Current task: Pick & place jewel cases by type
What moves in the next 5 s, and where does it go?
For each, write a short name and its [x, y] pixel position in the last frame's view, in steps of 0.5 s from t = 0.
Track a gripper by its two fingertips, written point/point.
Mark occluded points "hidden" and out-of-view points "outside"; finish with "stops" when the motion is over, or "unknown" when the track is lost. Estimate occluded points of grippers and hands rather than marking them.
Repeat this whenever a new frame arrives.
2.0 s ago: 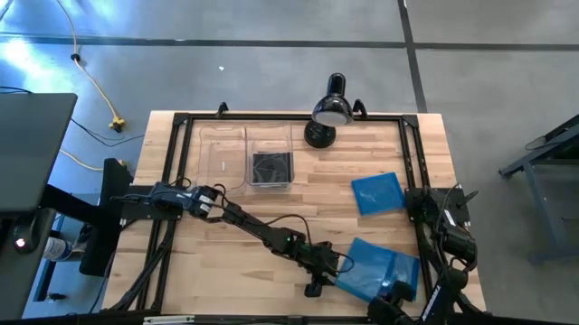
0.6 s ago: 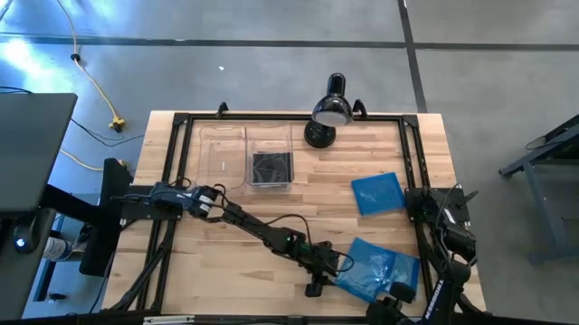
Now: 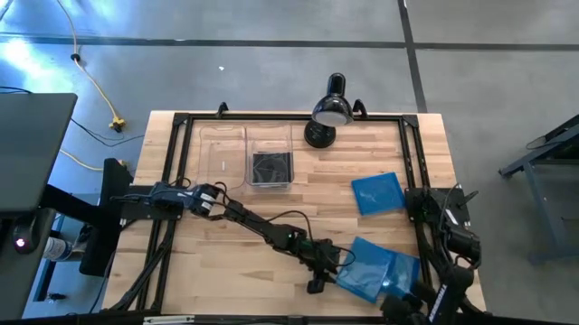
blue jewel case: [365, 269] [365, 269] [365, 268] [365, 267] [352, 252] [339, 241] [336, 240] [336, 239] [333, 238] stops
blue jewel case: [393, 273] [393, 273] [393, 274] [391, 274] [367, 254] [355, 246] [352, 245] [351, 245] [344, 244] [341, 243] [338, 242]
robot's left gripper: [337, 270]/[336, 279] [337, 270]/[336, 278] [337, 270]/[336, 279] [335, 270]/[334, 279] [325, 263]/[325, 271] [311, 268]/[311, 272] [289, 260]/[289, 264] [294, 258]/[295, 261] [311, 246]/[312, 248] [303, 240]/[306, 246] [302, 241]/[308, 247]
robot's right gripper: [401, 302]/[404, 297] [420, 297]/[421, 297] [419, 298]/[419, 298] [408, 292]/[408, 292] [392, 269]/[392, 269] [376, 265]/[376, 265] [379, 268]/[379, 268] [373, 257]/[373, 257] [362, 248]/[362, 248] [355, 245]/[355, 245] [352, 249]/[352, 249]

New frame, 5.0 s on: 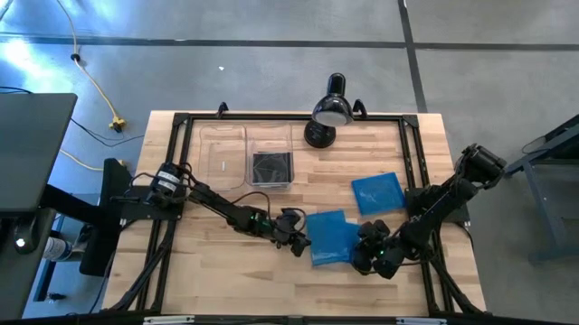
blue jewel case: [328, 237] [327, 237] [328, 238] [328, 237] [330, 238] [327, 237] [271, 187] [229, 145] [228, 151] [226, 156] [226, 159]
blue jewel case: [338, 242] [335, 242] [335, 242] [335, 242] [341, 226] [346, 215] stops
robot's left gripper: [302, 241]/[308, 247] [301, 245]/[307, 250] [305, 249]/[311, 254] [317, 250]/[321, 256] [318, 255]/[318, 256] [312, 254]/[312, 256] [261, 206]/[262, 207] [221, 167]/[223, 168] [220, 161]/[221, 161] [220, 174]/[222, 174] [221, 176]/[225, 176]
robot's right gripper: [352, 249]/[352, 249] [348, 251]/[348, 251] [347, 252]/[347, 252] [347, 252]/[347, 252] [346, 255]/[346, 255] [354, 264]/[354, 264] [354, 262]/[354, 262] [350, 260]/[350, 260] stops

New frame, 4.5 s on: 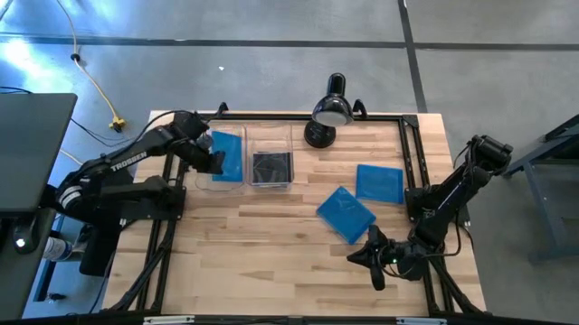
blue jewel case: [346, 215] [346, 215] [346, 215] [346, 215] [346, 215] [346, 215] [346, 215] [343, 216] [336, 220] [317, 227] [306, 232]
robot's left gripper: [220, 174]/[222, 174] [221, 176]/[225, 176] [218, 177]/[225, 176] [204, 162]/[214, 163] [220, 161]/[228, 164] [253, 186]/[257, 196] [275, 214]/[278, 227] [282, 222]/[285, 233] [280, 225]/[284, 236] [281, 233]/[285, 244] [275, 232]/[280, 243]
robot's right gripper: [348, 261]/[348, 261] [348, 262]/[348, 262] [348, 262]/[348, 262] [348, 261]/[348, 261] [348, 251]/[348, 251] [347, 224]/[347, 224] [356, 211]/[356, 211] [368, 207]/[368, 207] [362, 217]/[362, 217] [340, 233]/[340, 233] [334, 236]/[334, 236]

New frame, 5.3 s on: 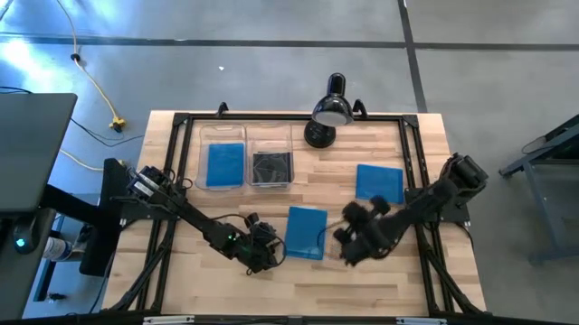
blue jewel case: [380, 183] [380, 183] [367, 193] [358, 201] [357, 201] [357, 201] [356, 201] [356, 201] [354, 201] [350, 201] [346, 201]
robot's left gripper: [275, 232]/[280, 243] [275, 232]/[280, 243] [275, 232]/[280, 242] [275, 231]/[280, 242] [300, 228]/[304, 240] [328, 202]/[331, 212] [329, 199]/[332, 209] [326, 195]/[332, 204] [324, 195]/[330, 204] [320, 196]/[326, 205] [319, 195]/[326, 203]
robot's right gripper: [351, 210]/[351, 210] [377, 189]/[377, 189] [364, 201]/[364, 201] [344, 215]/[344, 215] [373, 197]/[373, 197] [383, 201]/[383, 201] [388, 210]/[388, 210] [384, 215]/[384, 215] [371, 219]/[371, 219] [366, 220]/[366, 220] [366, 220]/[366, 220]

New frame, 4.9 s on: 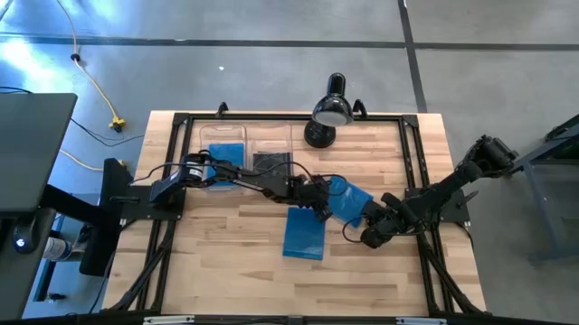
blue jewel case: [346, 200] [346, 201] [346, 201] [344, 203] [340, 209] [336, 218] stops
robot's left gripper: [319, 195]/[326, 203] [319, 193]/[326, 201] [317, 195]/[324, 203] [325, 195]/[331, 203] [318, 220]/[323, 230] [316, 232]/[321, 243] [307, 237]/[311, 249] [298, 237]/[302, 249] [292, 237]/[295, 248] stops
robot's right gripper: [366, 220]/[366, 220] [366, 220]/[366, 220] [361, 221]/[361, 221] [362, 219]/[362, 219] [364, 224]/[364, 224] [360, 234]/[360, 234] [357, 244]/[357, 244] [340, 249]/[340, 249] [333, 251]/[333, 251] [329, 248]/[331, 238] [328, 238]/[330, 229]

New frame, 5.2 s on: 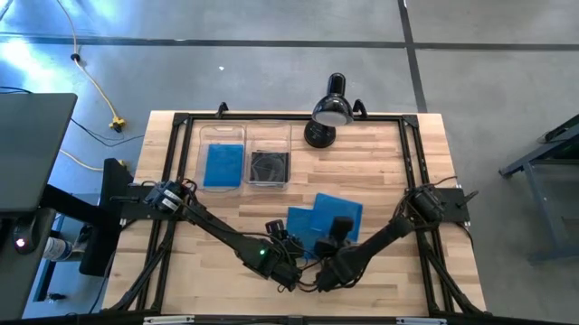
blue jewel case: [337, 217] [337, 216] [335, 218] [332, 221] [335, 231] [336, 239] [331, 247] [323, 253] [313, 255] [309, 255] [308, 255]
robot's left gripper: [292, 238]/[295, 249] [292, 238]/[296, 250] [278, 230]/[284, 241] [270, 227]/[276, 238] [296, 274]/[297, 288] [299, 267]/[301, 278] [297, 230]/[300, 236] [291, 224]/[295, 228] [290, 225]/[294, 229] [293, 232]/[296, 235] [295, 232]/[297, 236]
robot's right gripper: [332, 235]/[334, 227] [333, 232]/[334, 228] [335, 232]/[335, 231] [332, 236]/[332, 236] [333, 249]/[334, 248] [337, 256]/[338, 255] [333, 270]/[333, 269] [330, 273]/[330, 273] [319, 273]/[319, 273] [313, 271]/[312, 271] [313, 274]/[313, 273]

